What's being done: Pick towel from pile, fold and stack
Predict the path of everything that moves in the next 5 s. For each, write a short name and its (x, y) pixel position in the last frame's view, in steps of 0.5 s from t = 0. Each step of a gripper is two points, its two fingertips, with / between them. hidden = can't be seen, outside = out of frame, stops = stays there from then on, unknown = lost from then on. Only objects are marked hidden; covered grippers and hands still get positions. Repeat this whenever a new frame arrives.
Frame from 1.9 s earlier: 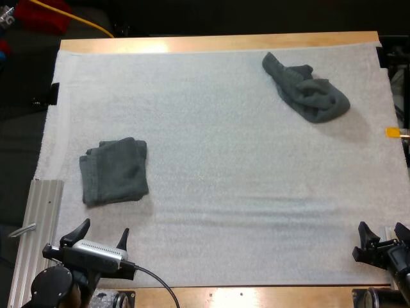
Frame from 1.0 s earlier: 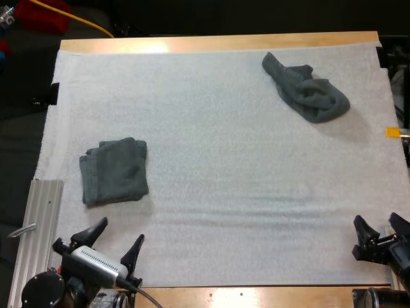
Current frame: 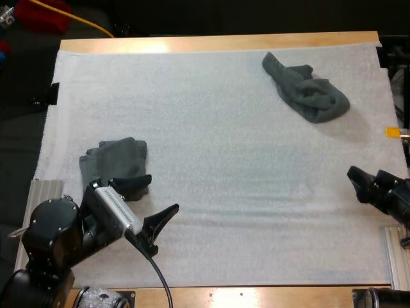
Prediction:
dark grey towel: (307, 92) (307, 92) (307, 92) (307, 92) (312, 86) (302, 89) (251, 124) (215, 157) (258, 167) (268, 167) (268, 167)
robot's left gripper: (153, 182)/(177, 206) (158, 171)/(182, 193) (153, 169)/(178, 187) (153, 169)/(178, 188) (153, 175)/(178, 193) (153, 175)/(178, 193) (153, 175)/(178, 193) (153, 175)/(178, 193) (153, 175)/(178, 193) (153, 175)/(178, 193) (152, 181)/(177, 198)
robot's right gripper: (352, 172)/(384, 167) (349, 144)/(376, 147) (321, 127)/(345, 136) (325, 104)/(347, 115) (328, 104)/(331, 106) (327, 67)/(329, 66) (230, 122)/(231, 121) (231, 145)/(232, 143) (296, 165)/(316, 143) (301, 163)/(323, 142) (258, 180)/(279, 162)

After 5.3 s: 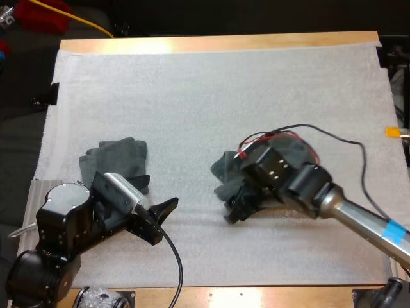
dark grey towel: (268, 167) (268, 167) (268, 167) (268, 167) (236, 158) (192, 145) (187, 143) (185, 165) (198, 175) (219, 177) (224, 178)
robot's left gripper: (152, 182)/(177, 199) (151, 197)/(176, 212) (151, 199)/(175, 213) (151, 199)/(175, 213) (151, 199)/(175, 213) (151, 199)/(175, 213) (151, 199)/(175, 213) (151, 199)/(175, 213) (151, 199)/(175, 213) (155, 201)/(178, 217) (174, 217)/(193, 241)
robot's right gripper: (233, 200)/(248, 176) (221, 208)/(230, 183) (221, 197)/(232, 178) (231, 179)/(231, 178) (206, 124)/(207, 124) (186, 91)/(186, 90) (168, 80)/(169, 79) (176, 109)/(176, 108) (229, 132)/(229, 132) (273, 139)/(274, 138) (289, 167)/(289, 166)

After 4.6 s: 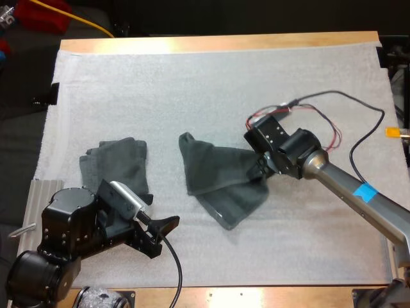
robot's left gripper: (155, 201)/(178, 217) (176, 217)/(195, 243) (202, 217)/(220, 245) (222, 216)/(238, 243) (233, 213)/(249, 239) (230, 210)/(246, 235) (233, 210)/(244, 229) (231, 217)/(239, 231) (232, 225)/(233, 227) (232, 210)/(233, 211) (225, 203)/(226, 204)
robot's right gripper: (279, 149)/(280, 148) (289, 167)/(289, 166) (287, 169)/(287, 169) (284, 172)/(284, 171) (283, 172)/(284, 171) (283, 172)/(284, 171) (283, 172)/(284, 171) (283, 172)/(284, 172) (283, 173)/(284, 172) (283, 160)/(283, 159) (293, 155)/(294, 154)

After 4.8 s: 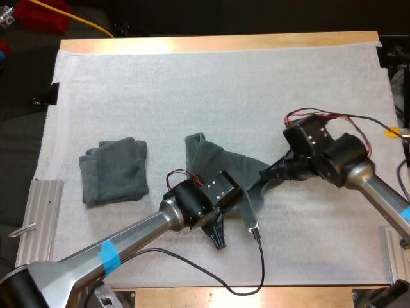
dark grey towel: (227, 178) (236, 180) (245, 182) (255, 190) (267, 207) (268, 221) (257, 216) (244, 198) (244, 189) (244, 185) (244, 182)
robot's left gripper: (222, 212)/(223, 213) (220, 181)/(220, 183) (210, 171)/(211, 172) (218, 190)/(219, 192) (218, 210)/(219, 211) (222, 219)/(222, 221) (216, 187)/(217, 188) (212, 168)/(213, 169) (211, 153)/(212, 154) (216, 147)/(217, 148) (211, 133)/(218, 138)
robot's right gripper: (286, 162)/(287, 161) (303, 161)/(304, 161) (312, 158)/(313, 157) (325, 167)/(326, 167) (342, 185)/(343, 185) (337, 204)/(338, 204) (315, 185)/(316, 184) (296, 159)/(297, 159) (287, 138)/(288, 138) (282, 131)/(283, 130) (282, 122)/(283, 122)

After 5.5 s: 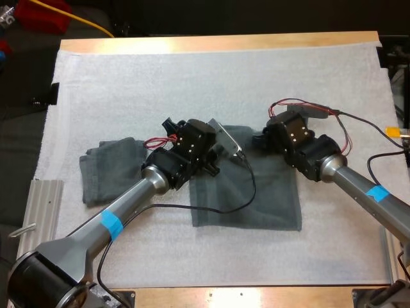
robot's left gripper: (194, 128)/(217, 145) (183, 144)/(208, 159) (181, 162)/(208, 176) (185, 188)/(212, 201) (181, 226)/(208, 239) (172, 240)/(200, 252) stops
robot's right gripper: (273, 132)/(301, 126) (283, 138)/(313, 128) (292, 163)/(322, 150) (308, 183)/(340, 169) (320, 207)/(353, 195) (321, 212)/(354, 200) (304, 228)/(333, 220) (291, 230)/(317, 231) (287, 221)/(307, 230) (289, 215)/(307, 226) (287, 216)/(300, 223)

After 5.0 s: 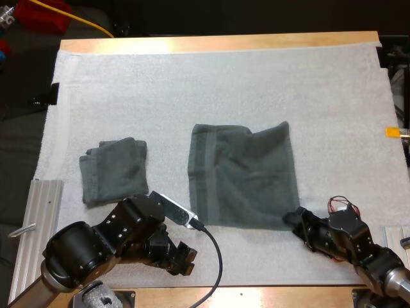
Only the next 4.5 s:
dark grey towel: (244, 178) (244, 178) (244, 178) (244, 178) (244, 178) (244, 178) (244, 178) (244, 178) (245, 181) (243, 194)
robot's left gripper: (171, 241)/(199, 253) (176, 239)/(203, 251) (180, 237)/(206, 237) (180, 229)/(197, 219) (190, 227)/(207, 215) (198, 227)/(213, 214) (203, 224)/(217, 211) (209, 218)/(211, 217) (218, 226)/(218, 226) (204, 257)/(205, 257)
robot's right gripper: (287, 216)/(300, 223) (296, 219)/(297, 219) (297, 223)/(297, 223) (297, 223)/(297, 223) (296, 223)/(297, 223) (296, 223)/(297, 223) (296, 223)/(297, 223) (296, 223)/(297, 223) (296, 221)/(296, 222) (299, 229)/(300, 229)

